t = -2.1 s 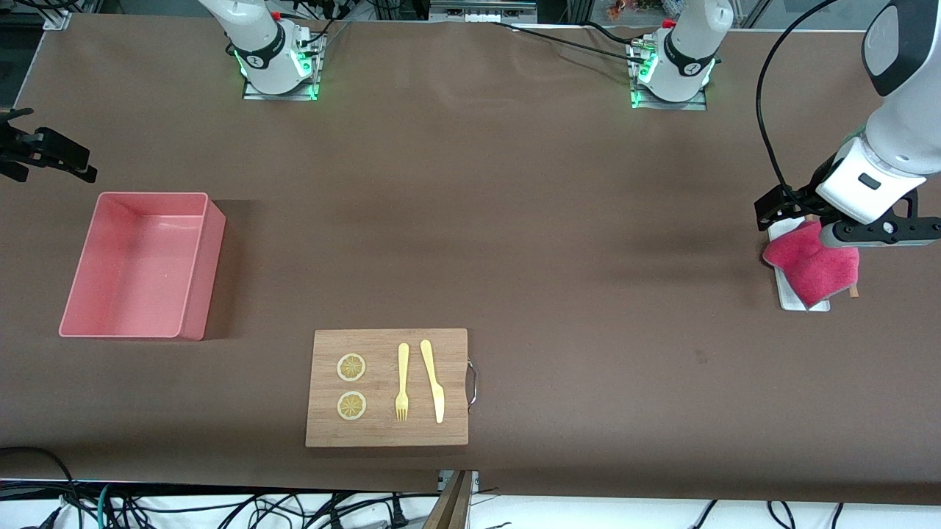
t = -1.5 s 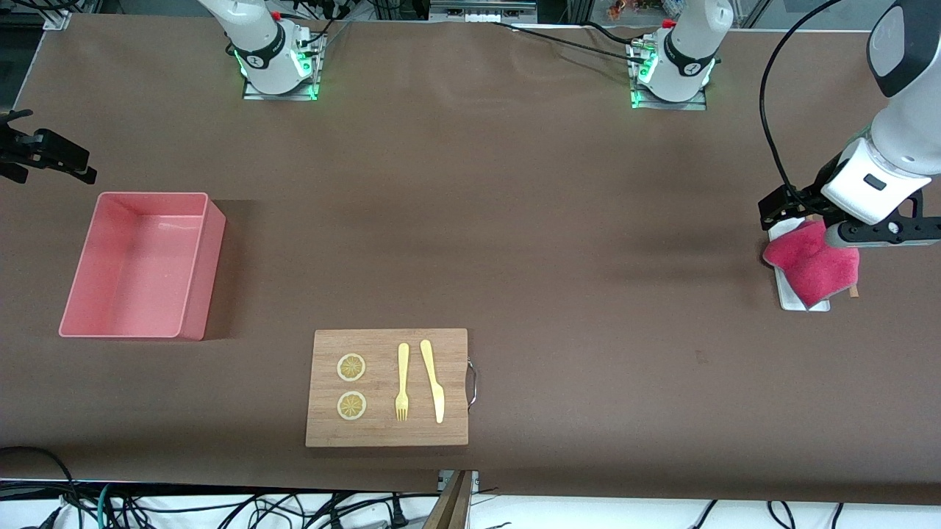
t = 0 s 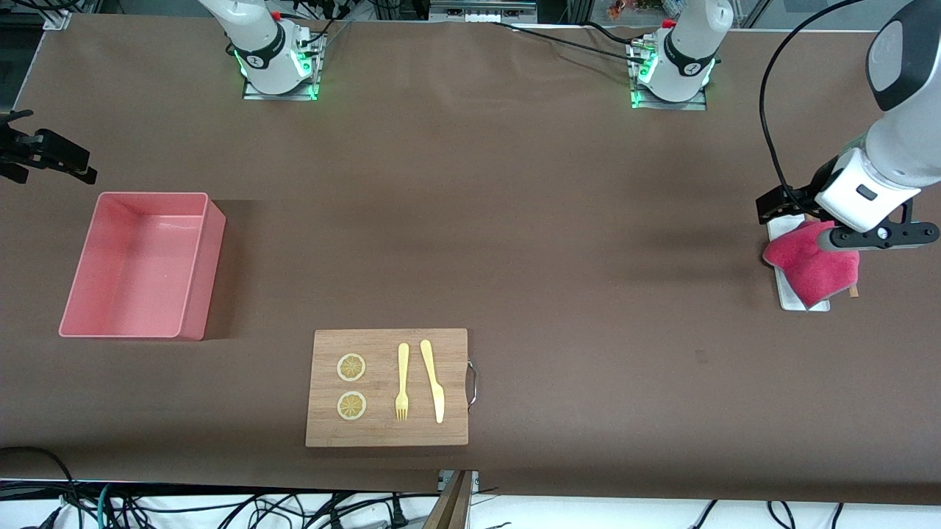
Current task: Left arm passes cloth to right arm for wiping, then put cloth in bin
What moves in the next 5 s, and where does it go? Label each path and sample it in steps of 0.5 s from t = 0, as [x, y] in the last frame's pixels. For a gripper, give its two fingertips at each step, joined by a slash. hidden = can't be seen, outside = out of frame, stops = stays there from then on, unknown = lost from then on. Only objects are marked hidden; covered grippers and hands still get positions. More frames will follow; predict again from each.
robot's left gripper: [762, 218]/[819, 215] [828, 220]/[883, 219] [891, 203]/[934, 216] [898, 199]/[920, 225] [882, 215]/[902, 250] [859, 230]/[879, 265] [841, 236]/[860, 270] [835, 241]/[855, 275] [830, 247]/[847, 277] [830, 253]/[842, 274] [838, 265]/[838, 265]
robot's right gripper: [28, 177]/[92, 179] [28, 177]/[92, 179] [28, 177]/[92, 179] [28, 177]/[92, 179] [30, 178]/[94, 179] [34, 178]/[98, 179] [34, 179]/[98, 179] [35, 179]/[99, 179] [33, 180]/[98, 179] [36, 186]/[100, 185] [58, 203]/[118, 202]

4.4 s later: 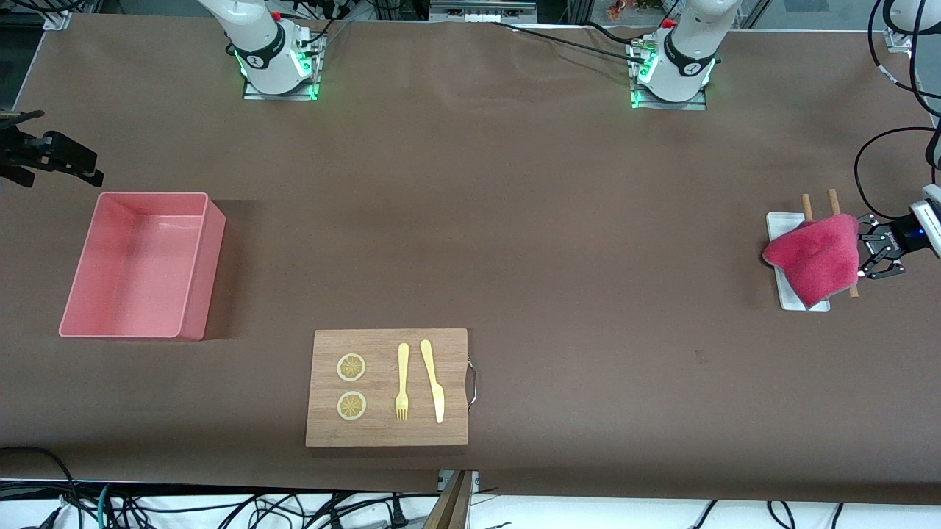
pink and grey cloth: [816, 260] [819, 259] [823, 259] [835, 257] [845, 263] [800, 276] [714, 300] [603, 319] [501, 319] [459, 311] [452, 297]
robot's left gripper: [830, 250]/[845, 276] [836, 264]/[836, 265] [859, 269]/[860, 269] [892, 258]/[893, 259] [904, 249]/[905, 250] [849, 249]/[850, 250] [735, 267]/[735, 268] [602, 287]/[603, 287] [481, 287]/[482, 286] [418, 277]/[418, 277] [404, 264]/[404, 264]
robot's right gripper: [34, 182]/[98, 182] [58, 203]/[117, 202] [62, 204]/[121, 203] [93, 205]/[151, 206] [131, 214]/[184, 220] [183, 224]/[223, 241] [237, 234]/[273, 257] [284, 243]/[314, 272] [334, 259]/[357, 293] [377, 275]/[394, 310] [391, 272]/[408, 308]

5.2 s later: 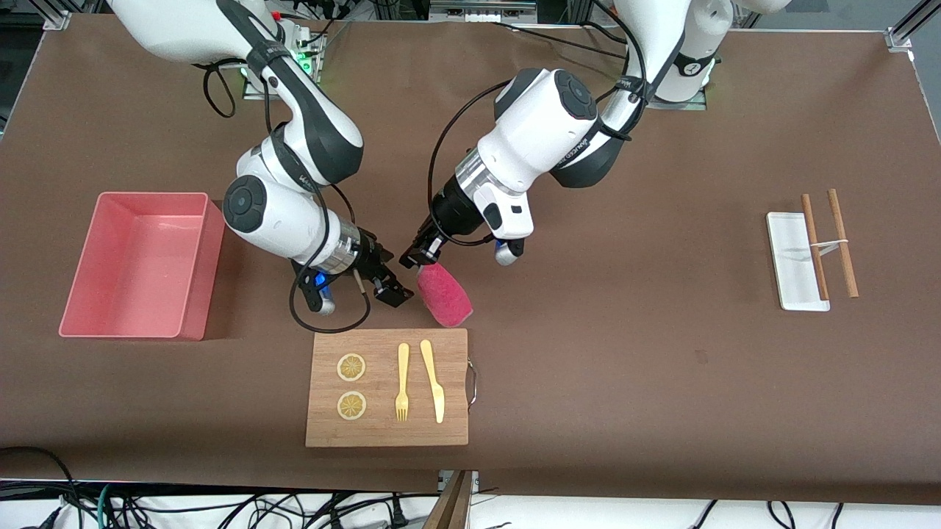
pink and grey cloth: [444, 295] [455, 300] [447, 297] [439, 291] [441, 289] [445, 291] [443, 292] [439, 296] [438, 278] [460, 230] [431, 222]
robot's left gripper: [402, 263]/[402, 262] [409, 270]/[409, 269] [409, 270]/[410, 270] [402, 263]/[402, 262] [402, 261]/[402, 260] [402, 262]/[403, 261] [403, 262]/[403, 262] [407, 266]/[411, 258] [457, 268]/[481, 235] [541, 262]/[580, 238] [618, 266]/[668, 257]
robot's right gripper: [390, 261]/[408, 296] [388, 237]/[407, 273] [403, 238]/[416, 277] [412, 237]/[419, 275] [422, 260]/[422, 266] [422, 263]/[422, 263] [423, 262]/[423, 263] [423, 262]/[423, 263] [436, 251]/[437, 252] [451, 196]/[451, 196] [390, 198]/[390, 198]

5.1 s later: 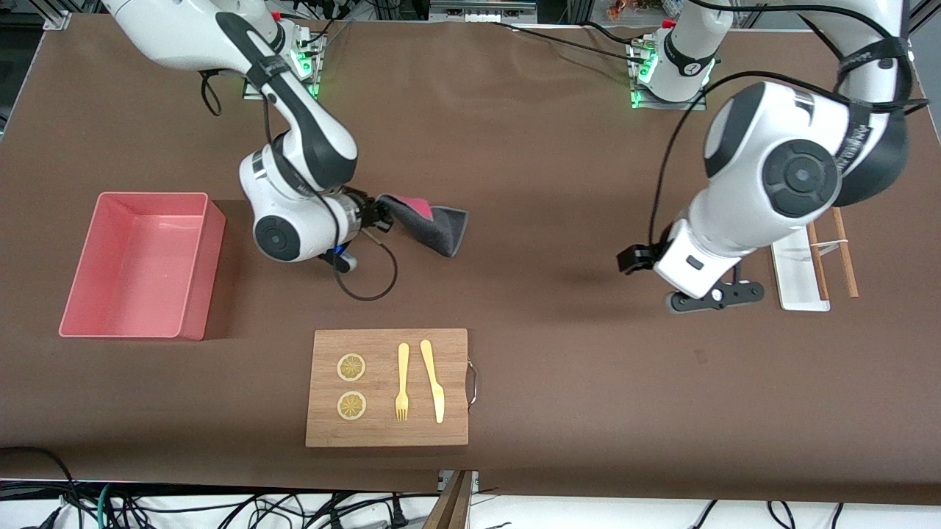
pink and grey cloth: [425, 223] [361, 231] [315, 236] [325, 234] [358, 235] [398, 242] [412, 246] [378, 244] [326, 249] [213, 238] [135, 211]
robot's left gripper: [629, 268]/[680, 262] [677, 261]/[730, 266] [737, 210]/[798, 223] [762, 164]/[824, 181] [763, 172]/[822, 188] [755, 179]/[814, 193] [754, 187]/[811, 201] [753, 200]/[811, 214] [751, 211]/[809, 224] stops
robot's right gripper: [380, 203]/[381, 204] [304, 228]/[305, 228] [248, 240]/[249, 241] [292, 247]/[293, 247] [365, 250]/[365, 250] [421, 248]/[421, 249] [420, 241]/[420, 241] [347, 253]/[348, 254] [279, 257]/[280, 257] [176, 213]/[177, 213] [70, 190]/[72, 190]

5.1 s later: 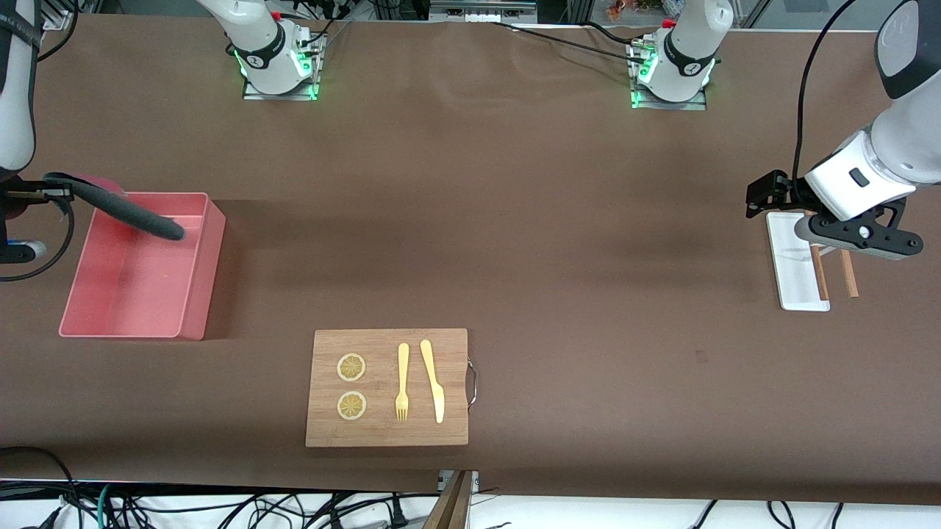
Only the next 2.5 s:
pink and grey cloth: [125, 207] [141, 229] [157, 246] [171, 249] stops
robot's right gripper: [65, 191]/[66, 191] [88, 220]/[89, 220] [126, 239]/[127, 239] [111, 249]/[140, 247] [75, 231]/[127, 227] [41, 209]/[104, 201]

